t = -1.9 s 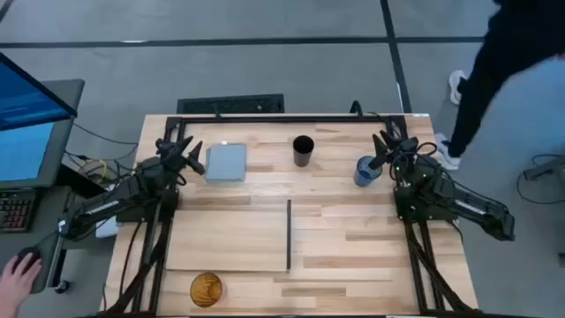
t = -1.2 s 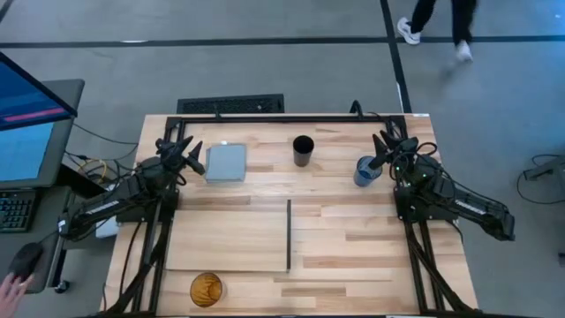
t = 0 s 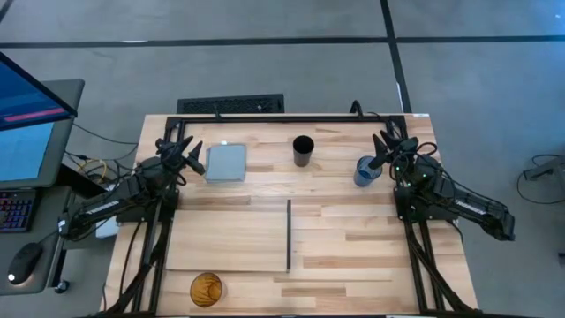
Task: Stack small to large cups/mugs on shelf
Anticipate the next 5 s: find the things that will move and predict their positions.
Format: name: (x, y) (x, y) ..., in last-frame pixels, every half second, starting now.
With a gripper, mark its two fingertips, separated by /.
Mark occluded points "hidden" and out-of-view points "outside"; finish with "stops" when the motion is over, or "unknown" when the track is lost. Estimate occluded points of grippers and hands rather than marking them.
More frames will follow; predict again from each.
robot's left gripper: (194, 137)/(202, 142) (194, 137)/(202, 142) (194, 137)/(202, 142) (194, 137)/(202, 142) (194, 137)/(202, 142) (194, 137)/(202, 142) (194, 137)/(202, 142) (194, 137)/(202, 142) (194, 137)/(202, 142) (194, 137)/(202, 142) (184, 126)/(190, 135)

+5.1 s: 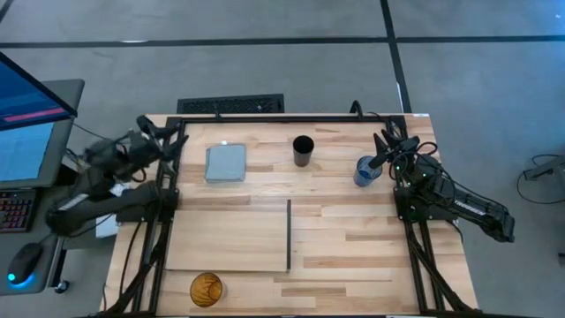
robot's left gripper: (185, 126)/(190, 136) (193, 158)/(188, 168) (201, 215)/(195, 220) (207, 228)/(206, 232) (209, 228)/(209, 232) (209, 225)/(210, 232) (212, 230)/(211, 245) (205, 253)/(206, 270) (218, 263)/(220, 279) (218, 265)/(221, 281) (214, 266)/(215, 283)

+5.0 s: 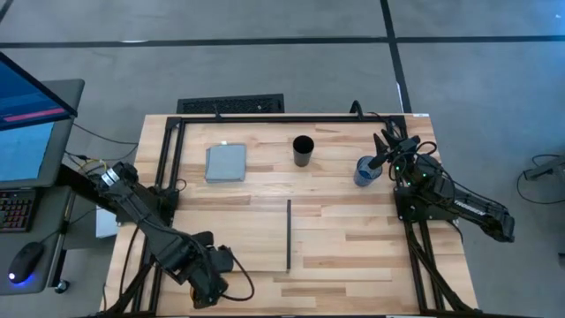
amber translucent cup: (207, 290) (207, 290) (207, 290) (206, 290) (190, 271) (192, 248) (185, 237) stops
robot's left gripper: (214, 266)/(215, 283) (213, 269)/(214, 283) (207, 271)/(208, 279) (207, 276)/(207, 276) (188, 255)/(188, 255) (189, 231)/(189, 231) (176, 228)/(176, 228) (173, 226)/(174, 227) (172, 226)/(175, 227) (168, 227)/(177, 232) (176, 214)/(184, 219)

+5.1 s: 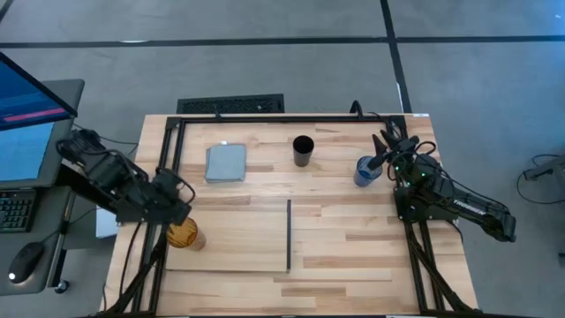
robot's left gripper: (178, 209)/(186, 214) (199, 152)/(205, 164) (177, 145)/(181, 159) (179, 170)/(178, 184) (177, 193)/(170, 207) (184, 182)/(180, 195) (197, 181)/(196, 193) (218, 175)/(219, 186) (215, 149)/(218, 159) (209, 140)/(214, 148) (203, 140)/(208, 149)
robot's right gripper: (372, 135)/(379, 131) (365, 144)/(370, 138) (369, 142)/(373, 136) (370, 141)/(374, 135) (370, 140)/(373, 136) (371, 139)/(373, 136) (371, 139)/(373, 135) (364, 138)/(367, 135) (358, 135)/(361, 132) (347, 141)/(349, 136) (322, 141)/(325, 134)

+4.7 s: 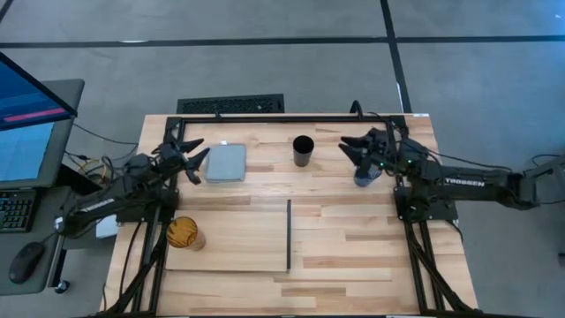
black cup: (303, 151) (303, 151) (303, 151) (303, 151) (303, 151) (303, 151) (298, 153) (287, 148) (276, 167) (265, 185) (253, 203)
robot's right gripper: (338, 144)/(340, 138) (317, 140)/(322, 135) (308, 134)/(313, 128) (314, 127)/(321, 124) (317, 133)/(324, 131) (305, 144)/(312, 141) (300, 144)/(304, 143) (294, 138)/(294, 138) (277, 140)/(277, 140) (254, 177)/(254, 177) (260, 188)/(260, 188)

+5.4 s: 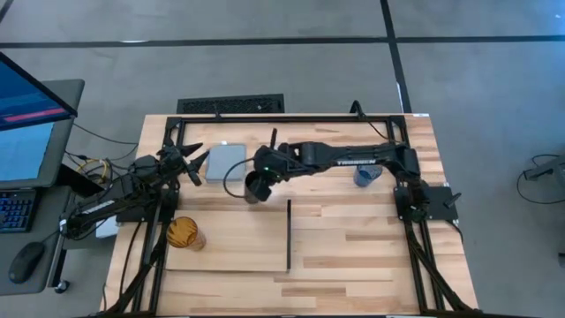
robot's right gripper: (258, 176)/(258, 176) (260, 178)/(260, 178) (263, 177)/(263, 176) (260, 177)/(261, 176) (259, 182)/(261, 179) (257, 186)/(263, 175) (253, 171)/(260, 159) (273, 137)/(281, 124) (340, 107)/(354, 94) (362, 127)/(375, 116) (365, 144)/(372, 133)

